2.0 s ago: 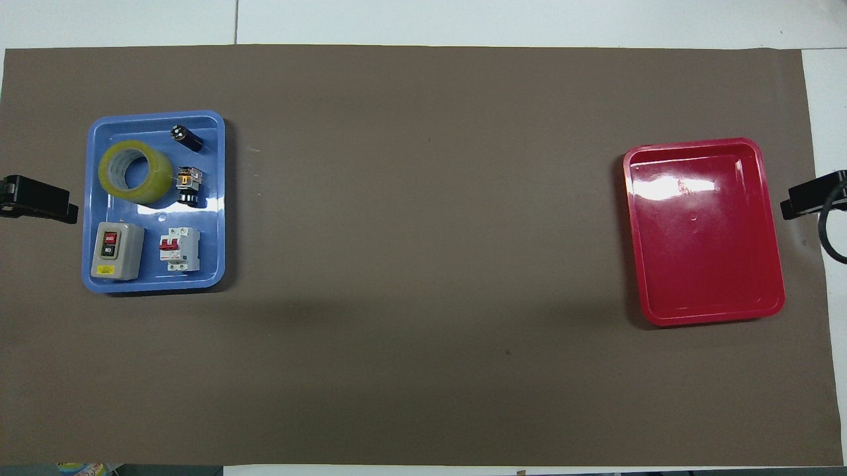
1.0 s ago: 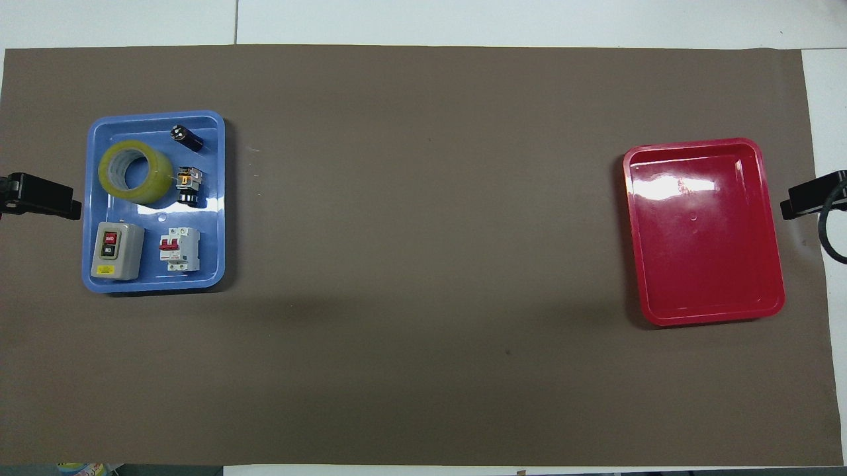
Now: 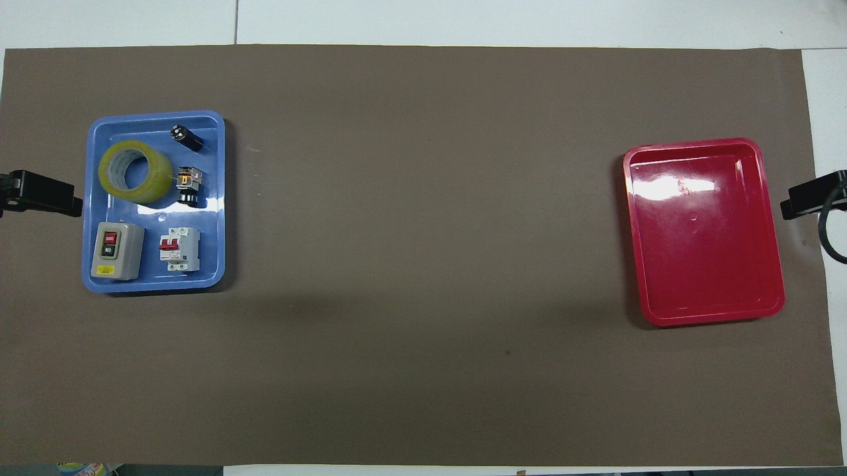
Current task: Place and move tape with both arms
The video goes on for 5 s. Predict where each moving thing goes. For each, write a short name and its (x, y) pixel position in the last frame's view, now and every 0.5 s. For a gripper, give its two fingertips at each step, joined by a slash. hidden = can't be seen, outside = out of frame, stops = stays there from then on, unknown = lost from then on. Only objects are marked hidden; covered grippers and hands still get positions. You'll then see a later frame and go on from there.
yellow tape roll: (135, 172) (135, 172) (135, 172) (135, 172) (135, 172) (135, 172) (135, 172) (135, 172) (128, 173) (167, 173) (290, 188)
robot's left gripper: (68, 206)/outside (66, 204)/outside (71, 186)/outside (99, 158)/(42, 165) (96, 169)/(45, 180) (128, 168)/(81, 181) (132, 169)/(87, 182) (128, 178)/(105, 184) (106, 177)/(95, 180) (143, 176)/(130, 178) (294, 191)/(283, 194)

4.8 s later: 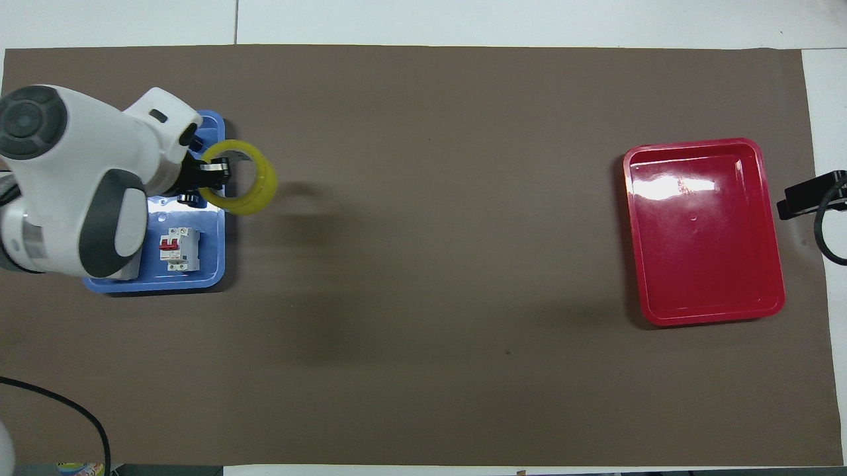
yellow tape roll: (237, 177) (345, 199) (424, 214) (429, 214) stops
robot's left gripper: (218, 179)/(206, 182) (353, 209)/(341, 212) (408, 214)/(398, 217) (412, 205)/(386, 213) (316, 195)/(261, 207) (160, 182)/(100, 191) (77, 186)/(8, 194) (75, 220)/(5, 223) (75, 219)/(4, 221) (68, 214)/outside (73, 212)/outside
robot's right gripper: outside/(794, 206) outside/(794, 206) outside/(794, 206) outside/(788, 208) outside/(773, 213) (777, 196)/(705, 209) (573, 176)/(514, 180) (496, 194)/(447, 197) (482, 206)/(434, 210) (478, 215)/(435, 218) (463, 215)/(449, 217)

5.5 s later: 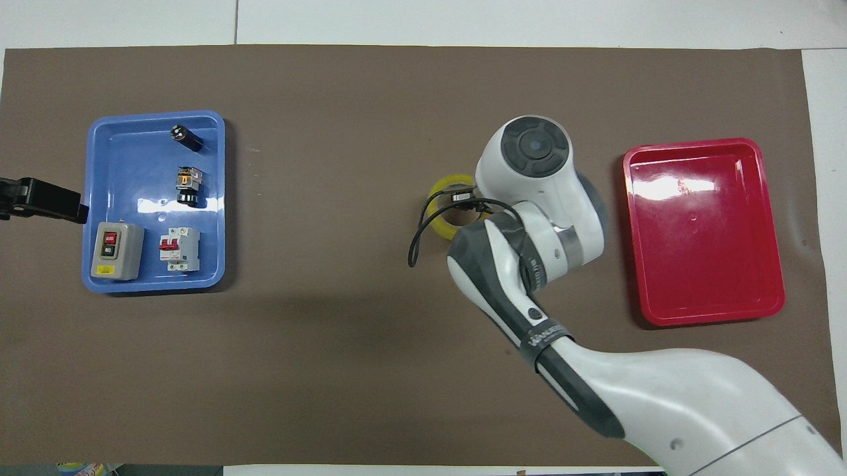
yellow tape roll: (459, 208) (605, 209) (720, 224) (704, 235) stops
robot's right gripper: (506, 197)/(494, 198) (706, 187)/(694, 191) (753, 210)/(743, 214) (739, 219)/(729, 223) (762, 204)/(732, 217) outside/(810, 194) outside/(839, 222) outside/(826, 240) outside/(814, 230) outside/(816, 212) outside/(805, 210)

